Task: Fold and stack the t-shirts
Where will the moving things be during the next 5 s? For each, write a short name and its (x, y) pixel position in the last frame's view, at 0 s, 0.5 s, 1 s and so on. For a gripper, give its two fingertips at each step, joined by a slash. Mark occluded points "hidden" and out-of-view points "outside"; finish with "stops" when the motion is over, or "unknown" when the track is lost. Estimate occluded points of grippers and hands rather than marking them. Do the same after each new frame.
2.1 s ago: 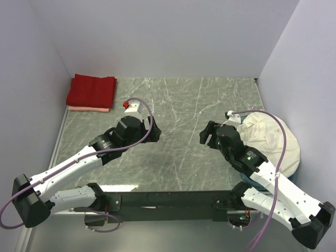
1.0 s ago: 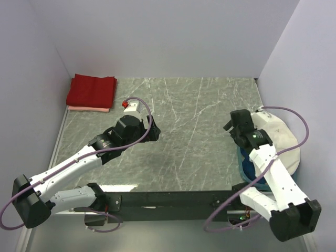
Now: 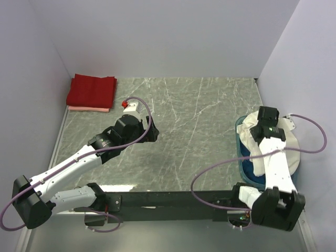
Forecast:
white t-shirt: (269, 142) (251, 126) (207, 119) (169, 127) (175, 141) (177, 142) (177, 141) (177, 141) (177, 141) (178, 140) (186, 135)
robot's left gripper: (141, 132)/(158, 131) (140, 131)/(157, 130) (127, 123)/(143, 117) (123, 127)/(138, 120) (125, 141)/(138, 134) (115, 148)/(124, 139) (95, 131)/(104, 117) (97, 133)/(107, 120) (98, 134)/(108, 120) (108, 135)/(117, 125) (126, 141)/(135, 134)
robot's right gripper: (257, 135)/(257, 135) (236, 95)/(236, 95) (184, 53)/(184, 53) (172, 75)/(172, 75) (196, 112)/(200, 113) (155, 129)/(159, 129) (131, 149)/(136, 145) (136, 150)/(141, 145) (136, 150)/(140, 146) (143, 141)/(143, 141) (185, 100)/(185, 100)

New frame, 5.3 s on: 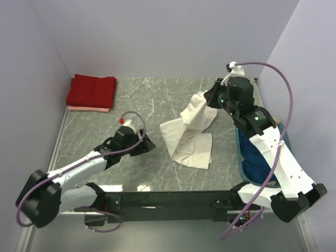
white t-shirt: (191, 132) (194, 129) (198, 126) (179, 102) (168, 114) (166, 132) (164, 132) (164, 132) (164, 132) (163, 131) (156, 127)
robot's left gripper: (144, 149)/(155, 145) (169, 155)/(181, 156) (172, 146)/(172, 146) (142, 93)/(142, 93) (132, 128)/(139, 125) (127, 135)/(135, 129) (113, 137)/(118, 130) (114, 136)/(118, 130) (116, 135)/(118, 131) (116, 129)/(116, 129) (105, 120)/(105, 120)
robot's right gripper: (205, 95)/(205, 95) (212, 90)/(212, 90) (215, 87)/(215, 87) (214, 54)/(214, 54) (209, 113)/(209, 113) (205, 144)/(205, 144) (204, 143)/(204, 143) (203, 142)/(203, 142) (203, 142)/(203, 142) (203, 142)/(203, 142) (207, 129)/(207, 129)

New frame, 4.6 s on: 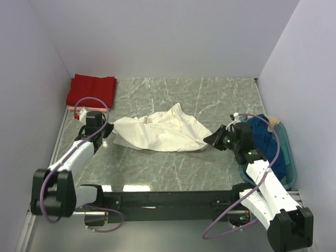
white t-shirt: (163, 131) (154, 125) (160, 121) (164, 106) (155, 75) (160, 55) (161, 104) (159, 114) (159, 117) stops
robot's left gripper: (112, 125)/(112, 125) (100, 111)/(100, 111) (54, 76)/(54, 76) (54, 52)/(54, 52) (71, 7)/(71, 7) (71, 37)/(71, 37) (103, 124)/(103, 124) (93, 133)/(93, 133) (93, 139)/(93, 139) (96, 134)/(96, 134) (98, 135)/(98, 135)
robot's right gripper: (204, 139)/(204, 139) (211, 119)/(211, 119) (254, 83)/(254, 83) (263, 62)/(263, 62) (231, 4)/(231, 4) (236, 48)/(236, 48) (207, 136)/(207, 136) (201, 153)/(201, 153) (201, 141)/(207, 144) (208, 110)/(212, 113) (204, 115)/(210, 118)

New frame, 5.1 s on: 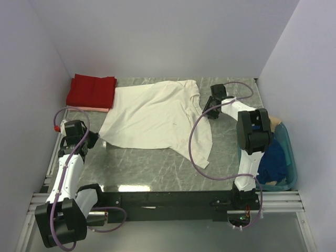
white t-shirt: (159, 118) (161, 119) (163, 120) (165, 122) (165, 122) (165, 122) (165, 122) (165, 122) (167, 123) stops
robot's left gripper: (98, 135)/(98, 135) (98, 136)/(98, 136) (98, 138)/(98, 138) (94, 144)/(95, 142) (95, 156)/(98, 149) (96, 153)/(98, 147) (95, 151)/(97, 145) (95, 151)/(97, 145) (97, 150)/(97, 149) (98, 151)/(98, 151) (99, 154)/(101, 151)
robot's right gripper: (204, 115)/(208, 117) (212, 123)/(212, 123) (224, 130)/(224, 130) (226, 129)/(229, 131) (208, 128)/(214, 130) (204, 150)/(210, 152) (213, 158)/(220, 163) (209, 160)/(214, 165) (217, 158)/(217, 158) (221, 159)/(221, 159) (220, 157)/(226, 163)

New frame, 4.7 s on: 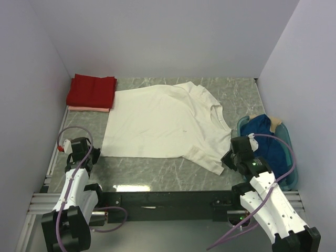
white t-shirt: (169, 124) (169, 124) (169, 124) (169, 124) (169, 124) (169, 125) (169, 125) (168, 121) (168, 118) (168, 115) (168, 113)
robot's left gripper: (99, 151)/(99, 151) (100, 156)/(102, 151) (101, 160)/(102, 156) (101, 157)/(102, 155) (101, 155)/(101, 155) (101, 154)/(101, 154) (100, 154)/(100, 154) (100, 150)/(100, 150) (104, 125)/(104, 125) (105, 125)/(105, 125) (105, 120)/(105, 120)
robot's right gripper: (222, 159)/(222, 159) (217, 155)/(225, 162) (208, 154)/(217, 159) (205, 153)/(213, 158) (201, 158)/(210, 161) (203, 163)/(204, 163) (206, 165)/(206, 165) (209, 159)/(209, 159) (206, 126)/(206, 126) (206, 112)/(206, 112) (211, 108)/(211, 108)

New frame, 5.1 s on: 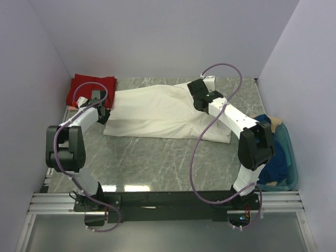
white t-shirt: (168, 112) (168, 112) (168, 112) (168, 112) (168, 112) (167, 112) (167, 113) (164, 117) stops
robot's left gripper: (106, 119)/(106, 119) (107, 115)/(107, 115) (107, 113)/(109, 108) (104, 130)/(107, 123) (104, 137)/(106, 130) (107, 136)/(109, 130) (107, 133)/(107, 133) (91, 137)/(91, 137) (90, 141)/(90, 141) stops
robot's right gripper: (211, 107)/(211, 107) (211, 106)/(211, 106) (207, 109)/(212, 109) (210, 122)/(219, 124) (208, 137)/(216, 141) (209, 137)/(217, 142) (211, 137)/(220, 143) (211, 140)/(220, 146) (212, 142)/(219, 147) (213, 138)/(218, 141) (214, 140)/(214, 140)

